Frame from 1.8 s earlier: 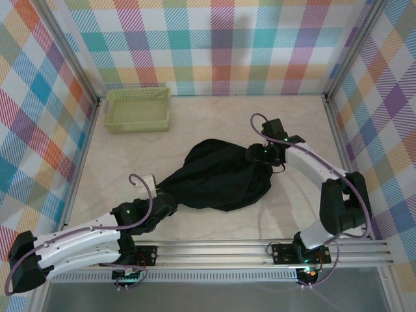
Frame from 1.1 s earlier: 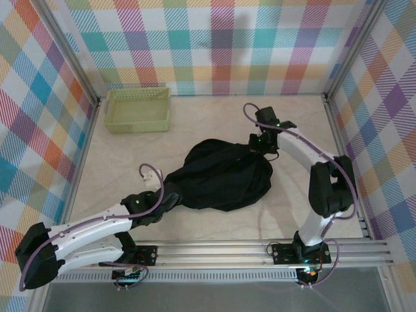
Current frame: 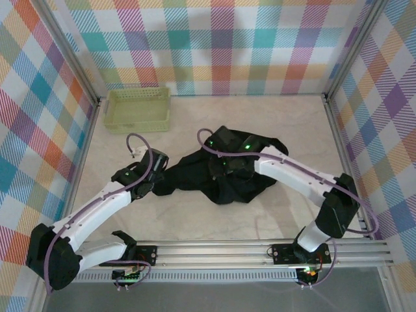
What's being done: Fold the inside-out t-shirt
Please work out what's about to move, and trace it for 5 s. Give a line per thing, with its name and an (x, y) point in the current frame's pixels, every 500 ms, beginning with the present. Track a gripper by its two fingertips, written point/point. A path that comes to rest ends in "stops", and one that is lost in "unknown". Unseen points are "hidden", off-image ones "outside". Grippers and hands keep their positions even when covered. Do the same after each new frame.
robot's left gripper: (144, 171)/(155, 168) (196, 168)/(214, 170) (215, 175)/(219, 175) (219, 163)/(219, 163) (223, 157)/(223, 157) (221, 155)/(222, 155) (221, 156)/(221, 156) (220, 156)/(220, 156) (215, 152)/(224, 153) (232, 173)/(245, 177) (239, 176)/(250, 180)
robot's right gripper: (216, 166)/(225, 163) (260, 151)/(275, 153) (259, 171)/(268, 173) (247, 168)/(255, 168) (246, 166)/(254, 167) (246, 142)/(254, 144) (246, 157)/(257, 158) (253, 160)/(254, 160) (254, 171)/(255, 171) (260, 193)/(263, 193) (260, 190)/(265, 192)

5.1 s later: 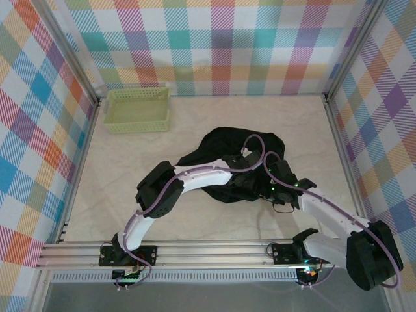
robot's left gripper: (240, 175)/(247, 178) (244, 164)/(244, 164) (248, 154)/(248, 154) (250, 150)/(250, 150) (243, 148)/(252, 149) (236, 164)/(247, 166) (244, 172)/(252, 172) (243, 171)/(243, 171) (232, 173)/(232, 173) (233, 178)/(233, 178) (228, 184)/(229, 184)
robot's right gripper: (258, 191)/(264, 194) (260, 198)/(260, 198) (259, 194)/(263, 196) (256, 175)/(265, 177) (260, 167)/(261, 167) (260, 173)/(260, 173) (260, 174)/(260, 174) (266, 176)/(266, 176) (264, 169)/(268, 170) (241, 176)/(249, 176) (246, 176)/(250, 176)

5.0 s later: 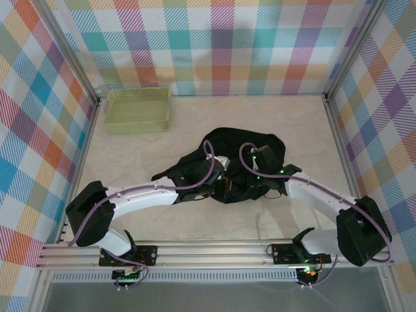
robot's left gripper: (229, 184)/(229, 184) (214, 191)/(218, 192) (215, 194)/(224, 195) (216, 193)/(225, 194) (216, 194)/(228, 195) (227, 189)/(228, 189) (227, 192)/(227, 192) (226, 186)/(226, 186) (227, 182)/(227, 182) (228, 183)/(228, 183) (217, 192)/(222, 193)
robot's right gripper: (246, 177)/(251, 176) (241, 167)/(246, 167) (230, 188)/(244, 183) (233, 185)/(242, 181) (237, 174)/(237, 174) (243, 168)/(243, 168) (242, 167)/(246, 166) (235, 184)/(243, 182) (241, 196)/(247, 197) (233, 188)/(238, 188) (227, 186)/(232, 186)

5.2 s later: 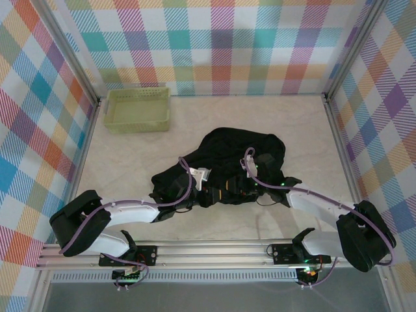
robot's left gripper: (215, 191)/(220, 192) (216, 193)/(218, 193) (213, 193)/(217, 194) (218, 184)/(224, 185) (199, 177)/(205, 176) stops
robot's right gripper: (226, 186)/(232, 186) (222, 188)/(227, 188) (230, 186)/(230, 186) (250, 185)/(250, 185) (288, 163)/(289, 163) (244, 188)/(250, 187) (226, 182)/(231, 181) (219, 172)/(226, 171) (222, 187)/(229, 186) (228, 173)/(228, 173) (244, 169)/(249, 168)

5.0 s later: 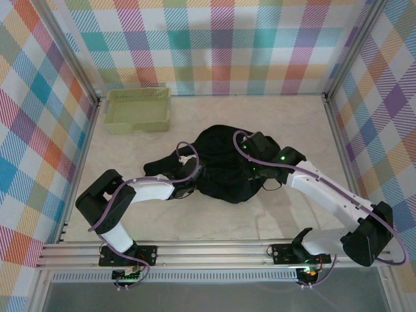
robot's left gripper: (198, 180)/(205, 179) (198, 180)/(205, 179) (198, 180)/(205, 179) (198, 180)/(205, 179) (198, 180)/(205, 179) (198, 180)/(205, 179) (198, 180)/(205, 179) (196, 180)/(204, 179) (188, 179)/(202, 177) (202, 184)/(216, 184) (213, 177)/(216, 177)
robot's right gripper: (245, 169)/(249, 168) (249, 173)/(258, 172) (235, 177)/(246, 176) (227, 173)/(237, 171) (231, 174)/(238, 172) (230, 175)/(234, 174) (235, 173)/(236, 173) (260, 162)/(260, 162) (281, 162)/(282, 163) (288, 161)/(289, 161) (288, 160)/(289, 161)

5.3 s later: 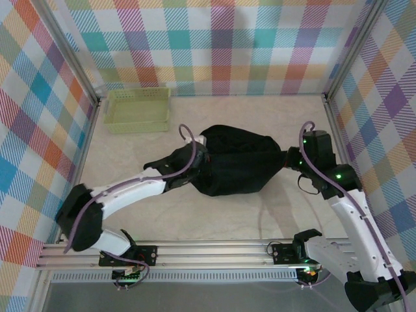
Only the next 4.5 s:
black t-shirt: (228, 162) (226, 162) (225, 162) (227, 162) (230, 163) (230, 163) (230, 161) (225, 149) (221, 141) (226, 155)
robot's left gripper: (207, 160)/(207, 160) (192, 159)/(192, 159) (182, 175)/(182, 175) (213, 166)/(215, 167) (157, 168)/(173, 163) (147, 179)/(163, 172) (156, 176)/(157, 175) (135, 129)/(135, 129) (119, 110)/(119, 110) (148, 116)/(148, 116)
robot's right gripper: (291, 153)/(292, 153) (261, 153)/(262, 153) (265, 177)/(265, 177) (292, 164)/(292, 164) (311, 167)/(312, 167) (310, 167)/(310, 167) (309, 164)/(309, 164) (325, 134)/(326, 135) (353, 106)/(354, 106) (313, 106)/(313, 106)

